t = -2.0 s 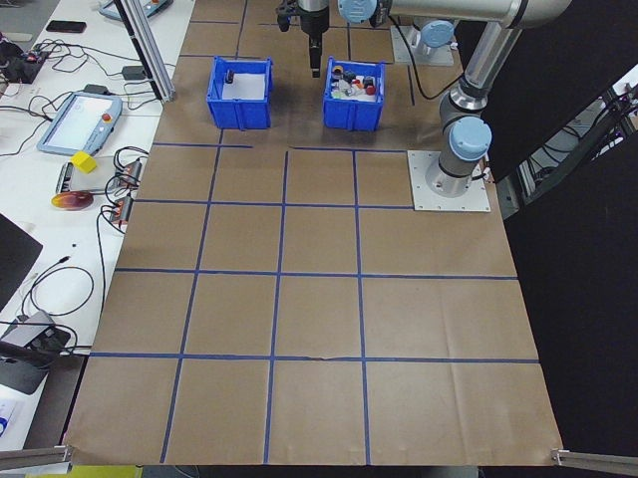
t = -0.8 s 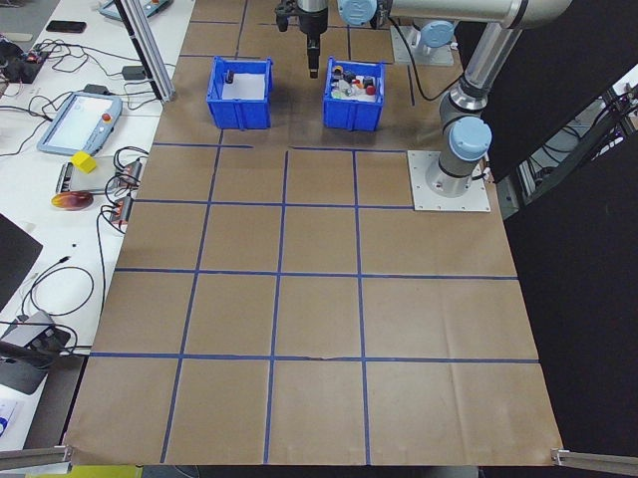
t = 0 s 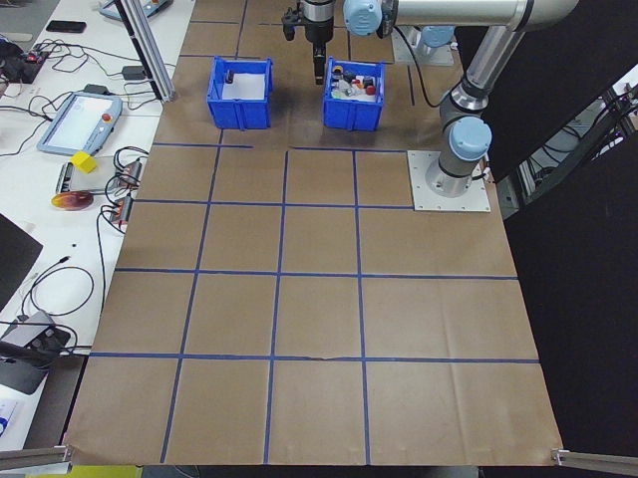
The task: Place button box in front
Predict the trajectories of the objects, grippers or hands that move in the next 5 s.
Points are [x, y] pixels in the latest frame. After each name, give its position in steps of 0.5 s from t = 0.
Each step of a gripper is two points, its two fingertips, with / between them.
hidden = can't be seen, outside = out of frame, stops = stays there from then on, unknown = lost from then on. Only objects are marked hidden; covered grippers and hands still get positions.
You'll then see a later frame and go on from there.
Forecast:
blue bin of colorful buttons: [354, 95] [354, 95] [354, 95] [354, 95] [354, 95] [354, 95] [354, 95] [353, 95] [344, 96] [319, 98] [294, 97]
blue bin with white liner: [240, 93] [240, 93] [240, 93] [240, 93] [240, 93] [240, 93] [240, 92] [232, 76] [229, 57] [233, 29] [243, 10]
left gripper: outside [262, 6]/[286, 13] [259, 21]/[284, 27] [254, 47]/[279, 50] [249, 73]/[275, 74] [253, 85]/[275, 85] [260, 89]/[275, 89] [254, 70]/[264, 70] [252, 48]/[259, 48] [257, 21]/[264, 21] [260, 5]/[267, 5]
right gripper: [319, 85]/[320, 73] [336, 76]/[350, 78] [349, 75]/[368, 82] [359, 79]/[379, 83] [369, 84]/[390, 85] [375, 87]/[389, 87] [378, 90]/[385, 90] [377, 89]/[384, 89] [367, 90]/[374, 90] [344, 92]/[351, 92] [320, 91]/[327, 91]

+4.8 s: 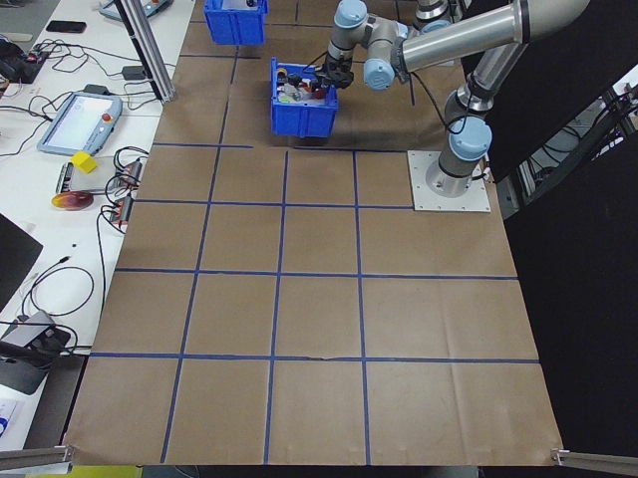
blue bin of colorful buttons: [303, 100] [278, 92] [260, 87] [257, 87] [253, 88] stops
blue bin with white liner: [236, 12] [253, 6] [269, 2] [284, 1] [298, 1] [311, 2] [324, 14] [332, 29] [336, 46] [340, 64] [341, 73]
left gripper: [260, 5]/[267, 5] outside outside outside outside outside outside [353, 22]/[360, 22] [357, 39]/[364, 39] [361, 57]/[368, 56] [362, 66]/[369, 65]
right gripper: [330, 94]/[337, 94] [304, 88]/[310, 88] [284, 83]/[291, 83] [281, 80]/[288, 80] [278, 77]/[285, 78] [279, 75]/[286, 74] [297, 75]/[301, 68] [304, 75]/[307, 65] [301, 77]/[303, 66] [298, 78]/[298, 67] [296, 79]/[296, 68]

